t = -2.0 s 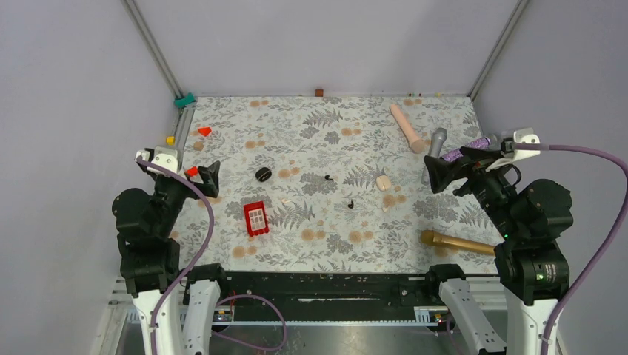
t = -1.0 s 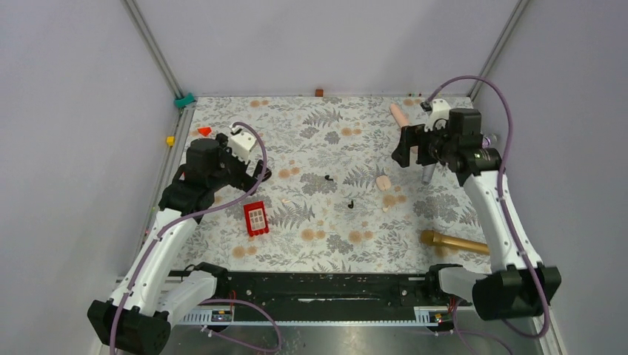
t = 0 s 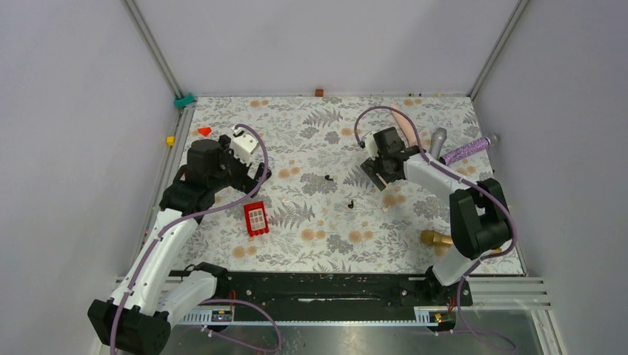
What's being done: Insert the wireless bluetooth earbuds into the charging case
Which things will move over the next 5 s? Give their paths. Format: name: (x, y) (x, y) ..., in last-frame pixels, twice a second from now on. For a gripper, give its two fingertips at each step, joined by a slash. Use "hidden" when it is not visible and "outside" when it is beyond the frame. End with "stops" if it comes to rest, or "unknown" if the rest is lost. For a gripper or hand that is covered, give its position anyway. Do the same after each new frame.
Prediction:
pale pink charging case: (384, 182) (381, 182) hidden hidden (371, 190) (365, 193) (363, 194) (363, 194) (363, 194) (355, 197) (338, 203)
robot's left gripper: (241, 159)/(266, 177) (242, 160)/(266, 178) (242, 160)/(266, 178) (242, 160)/(267, 178) (242, 160)/(267, 178) (242, 160)/(267, 178) (242, 160)/(267, 178) (242, 160)/(267, 178) (243, 160)/(267, 178) (274, 164)/(288, 192) (324, 190)/(316, 223)
robot's right gripper: (381, 183)/(399, 168) (379, 187)/(395, 172) (381, 187)/(391, 178) (380, 188)/(387, 182) (365, 196)/(372, 190) (359, 196)/(369, 188) (358, 198)/(371, 187) (356, 199)/(367, 188) (358, 198)/(366, 189) (345, 183)/(351, 174) (336, 208)/(336, 202)

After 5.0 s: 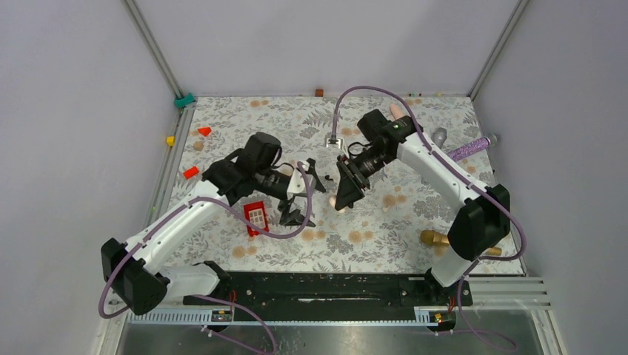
pale pink charging case: (337, 204) (337, 210) hidden hidden hidden (307, 236) (308, 237) (310, 239) hidden hidden hidden
robot's left gripper: (326, 192)/(316, 225) (334, 203)/(321, 235) (340, 209)/(334, 224) (339, 212)/(335, 221) (327, 206)/(325, 213) (310, 209)/(305, 239) (318, 217)/(312, 245) (315, 218)/(308, 246) (312, 226)/(300, 251) (317, 227)/(305, 246) (315, 229)/(306, 243)
robot's right gripper: (336, 208)/(336, 202) (337, 217)/(335, 212) (337, 218)/(334, 214) (336, 217)/(330, 210) (344, 210)/(348, 194) (362, 202)/(372, 179) (371, 202)/(384, 173) (371, 205)/(383, 177) stops

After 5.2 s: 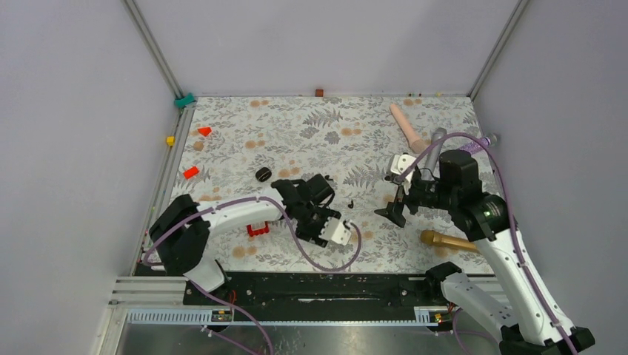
pale pink charging case: hidden hidden (334, 233) (333, 235) (332, 235) (332, 235) (332, 235) (332, 234) (331, 226) (332, 208) (333, 193)
robot's left gripper: (322, 226)/(315, 240) (337, 224)/(331, 238) (338, 229)/(331, 240) (338, 231)/(330, 242) (336, 232)/(328, 242) (336, 232)/(328, 243) (336, 232)/(329, 242) (338, 228)/(325, 246) (319, 190)/(309, 220) (290, 138)/(298, 175) (293, 136)/(308, 166)
robot's right gripper: (375, 210)/(385, 179) (384, 243)/(380, 207) (360, 241)/(350, 210) (344, 242)/(335, 214) (340, 242)/(332, 217) (338, 246)/(330, 224) (334, 243)/(329, 229) (332, 241)/(329, 232) (332, 230)/(330, 221) (334, 212)/(333, 202) (336, 195)/(337, 185)

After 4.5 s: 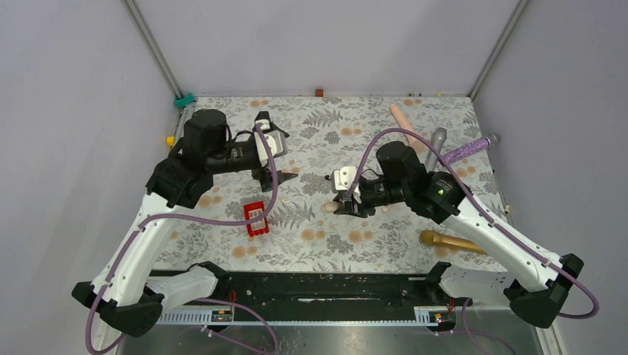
pale pink charging case: (332, 207) (333, 193) (330, 191) (328, 191) (326, 193) (327, 194) (327, 196) (326, 195) (317, 189) (309, 183) (310, 182)
robot's left gripper: (289, 136)/(298, 173) (295, 139)/(308, 170) (319, 179)/(317, 211) (327, 193)/(323, 216) (327, 196)/(325, 210) (329, 198)/(328, 204) (330, 199)/(328, 206) (328, 203)/(327, 210) (314, 186)/(314, 192) stops
robot's right gripper: (334, 212)/(333, 201) (336, 194)/(337, 185) (332, 195)/(334, 186) (329, 197)/(331, 188) (328, 199)/(329, 191) (328, 200)/(329, 192) (330, 200)/(334, 182) (338, 197)/(346, 168) (354, 190)/(367, 159) (384, 215)/(390, 191) (387, 217)/(394, 196)

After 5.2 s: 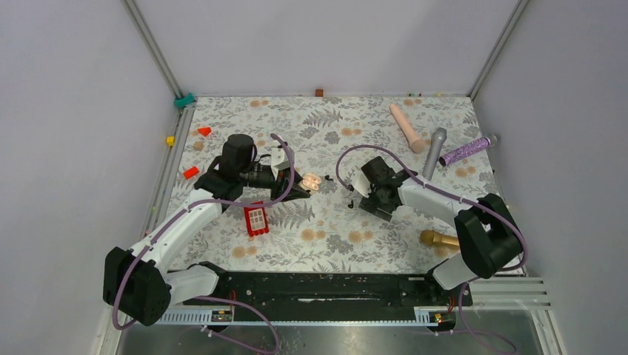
pale pink charging case: (310, 182) (310, 182) (310, 182) (310, 182) (310, 182) (310, 182) (309, 182) (313, 188) (321, 198) (325, 208) (325, 212)
robot's left gripper: (310, 187)/(311, 194) (310, 187)/(311, 193) (310, 187)/(311, 193) (310, 187)/(311, 193) (310, 187)/(311, 193) (310, 187)/(310, 193) (310, 187)/(310, 193) (311, 188)/(312, 194) (323, 204)/(323, 210) (324, 214)/(323, 220) (325, 217)/(323, 223)
robot's right gripper: (386, 214)/(395, 196) (390, 210)/(398, 191) (389, 202)/(397, 183) (389, 199)/(396, 179) (385, 217)/(383, 200) (382, 207)/(381, 193) (381, 203)/(381, 197) (376, 191)/(377, 185) (366, 205)/(367, 198) (349, 228)/(349, 221) (342, 225)/(342, 219)

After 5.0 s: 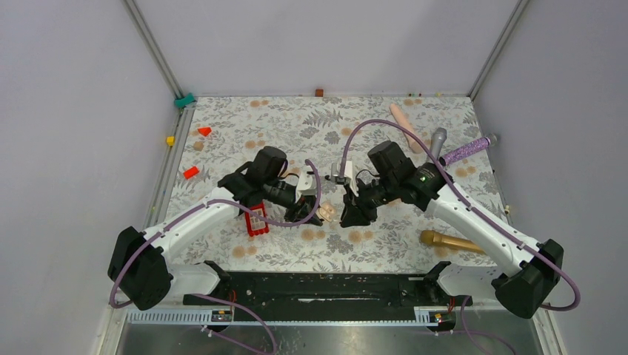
pale pink charging case: (325, 212) (326, 213) (327, 214) (323, 209) (304, 186) (272, 173) (270, 176) stops
pale pink earbud: (339, 223) (335, 223) (333, 222) (328, 225) (320, 234) (320, 234) hidden (320, 233) stops
robot's left gripper: (325, 217)/(323, 223) (325, 218)/(324, 224) (325, 219)/(324, 225) (326, 220)/(324, 226) (301, 186)/(302, 192) (273, 180)/(275, 186) stops
robot's right gripper: (341, 225)/(341, 219) (338, 224)/(338, 218) (338, 224)/(338, 218) (343, 221)/(343, 214) (347, 225)/(348, 209) (331, 234)/(336, 225) (325, 242)/(331, 229) (326, 231)/(333, 217) (318, 225)/(323, 213) (320, 230)/(325, 222) (319, 234)/(324, 227)

